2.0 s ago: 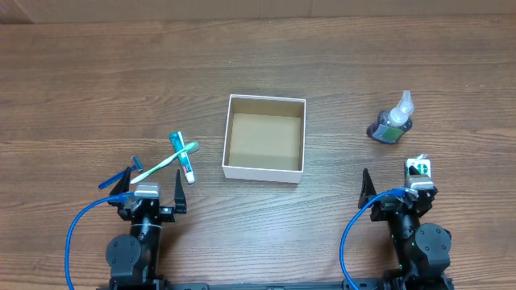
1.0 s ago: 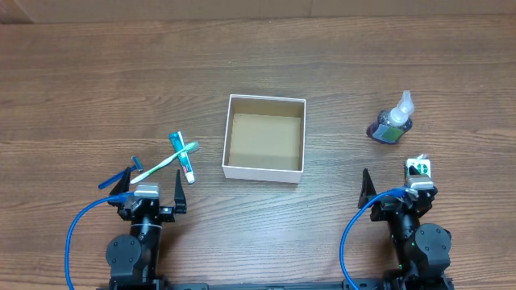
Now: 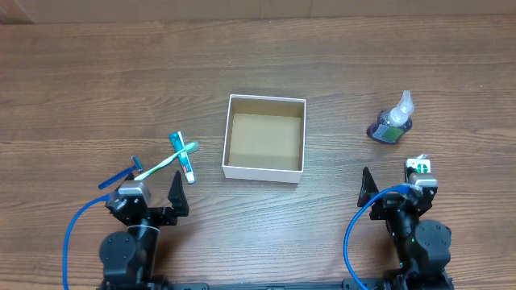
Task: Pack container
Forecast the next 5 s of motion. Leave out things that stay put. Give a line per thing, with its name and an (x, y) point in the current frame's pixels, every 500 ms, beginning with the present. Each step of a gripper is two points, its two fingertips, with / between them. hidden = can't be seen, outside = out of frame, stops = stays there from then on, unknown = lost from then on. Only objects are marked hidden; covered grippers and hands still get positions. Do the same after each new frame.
pump soap bottle: (393, 122) (393, 122) (393, 122) (393, 122) (393, 122) (391, 121) (388, 119) (347, 121) (265, 125) (252, 120) (252, 122)
robot's left gripper: (134, 175)/(176, 172) (128, 158)/(172, 149) (126, 145)/(171, 134) stops
robot's right gripper: (366, 169)/(407, 169) (370, 131)/(414, 135) (380, 86)/(427, 94) (389, 95)/(427, 109) (387, 104)/(416, 115) (396, 107)/(409, 112) (398, 107)/(407, 110) (341, 83)/(351, 82) (260, 100)/(267, 97) (245, 95)/(252, 93) (235, 100)/(261, 90)

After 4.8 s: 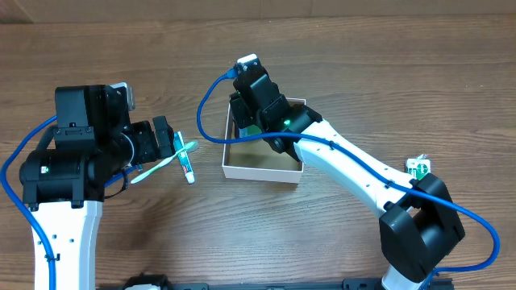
green soap packet: (418, 176) (418, 176) (418, 176) (418, 176) (418, 176) (418, 176) (418, 176) (418, 176) (418, 176) (419, 173) (418, 162)
robot's right gripper: (238, 97)/(255, 90) (233, 102)/(266, 90) (369, 80)/(407, 108) (422, 134)/(440, 172) (424, 132)/(449, 164) (413, 153)/(446, 177) (401, 169)/(440, 185) (405, 177)/(442, 194) (402, 182)/(434, 195) (408, 180)/(427, 187) (407, 166)/(425, 174)

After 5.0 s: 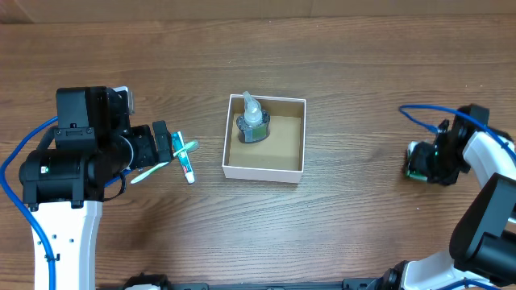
green soap packet: (418, 162) (389, 91) (311, 97) hidden (282, 133) stops
robot's left gripper: (123, 148)/(169, 138) (123, 147)/(169, 137) (123, 147)/(169, 137) (123, 148)/(169, 138) (122, 148)/(169, 138) (130, 148)/(176, 140) (158, 152)/(197, 163) (148, 158)/(180, 174) (145, 150)/(175, 170) (147, 150)/(176, 170) (155, 156)/(177, 172)
robot's right gripper: (407, 166)/(425, 174) (378, 112)/(400, 111) (295, 119)/(316, 114) (278, 129)/(299, 132) (270, 124)/(301, 129) (285, 113)/(325, 119) (354, 96)/(395, 113) (354, 100)/(396, 115) (354, 102)/(397, 116) stops

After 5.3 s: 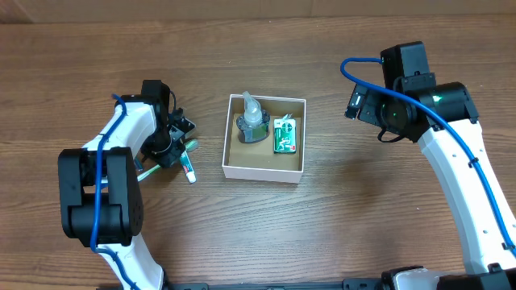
green toothbrush: (165, 161) (161, 162) hidden hidden hidden (264, 162) stops
toothpaste tube: (182, 157) (182, 156) (182, 156) (182, 156) (182, 156) (182, 156) (182, 156) (182, 156) (182, 156) (180, 146) (179, 135)
robot's left gripper: (163, 160)/(171, 165) (166, 161)/(167, 161) (165, 112)/(165, 112) (250, 129)/(250, 129) (269, 144)/(270, 144) (235, 112)/(264, 145) (164, 140)/(203, 125) (179, 173)/(209, 152) (176, 173)/(205, 151) (179, 162)/(187, 155) (184, 153)/(184, 153)
robot's right gripper: (355, 106)/(397, 120) (357, 106)/(400, 120) (368, 101)/(410, 119) (385, 98)/(424, 121) stops

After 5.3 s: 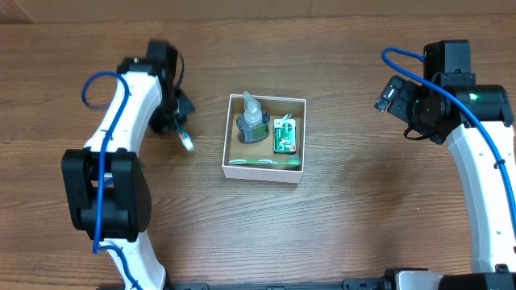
toothpaste tube: (177, 127) (222, 122) (258, 124) (262, 139) (258, 146) stops
robot's left gripper: (176, 122)/(177, 122) (237, 96)/(237, 96) (260, 124)/(260, 124) (256, 126)/(271, 147) (220, 91)/(254, 120) (89, 151)/(130, 130) (120, 205)/(135, 170) (119, 192)/(123, 155) (120, 199)/(124, 164) (122, 186)/(123, 176) (124, 181)/(124, 181)

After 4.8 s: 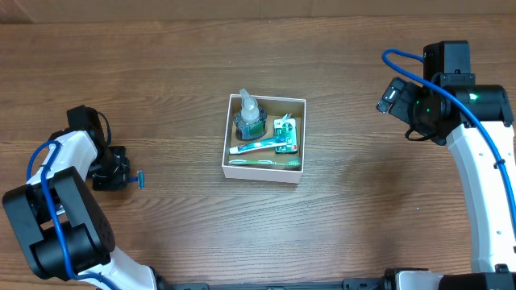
pump soap bottle: (250, 119) (250, 119) (250, 119) (250, 119) hidden hidden (248, 120) (244, 120) (240, 121) stops
blue razor: (123, 180) (119, 156) (113, 122) hidden hidden (258, 154) (257, 154) (253, 155) stops
robot's left gripper: (123, 183)/(123, 179) (122, 177)/(122, 176) (146, 80)/(146, 80) (259, 102)/(259, 102) (265, 138)/(265, 138) (253, 105)/(279, 138) (112, 73)/(164, 71) (86, 89)/(137, 78) (87, 92)/(138, 80) (86, 86)/(136, 74) (85, 113)/(141, 104)
robot's right gripper: (387, 103)/(427, 125) (388, 102)/(428, 124) (388, 100)/(428, 122) (388, 100)/(428, 121) (388, 101)/(428, 122) (375, 89)/(416, 104) (360, 95)/(366, 96) (315, 117)/(319, 117) (294, 113)/(316, 111) (326, 53)/(365, 52) (365, 43)/(414, 52)

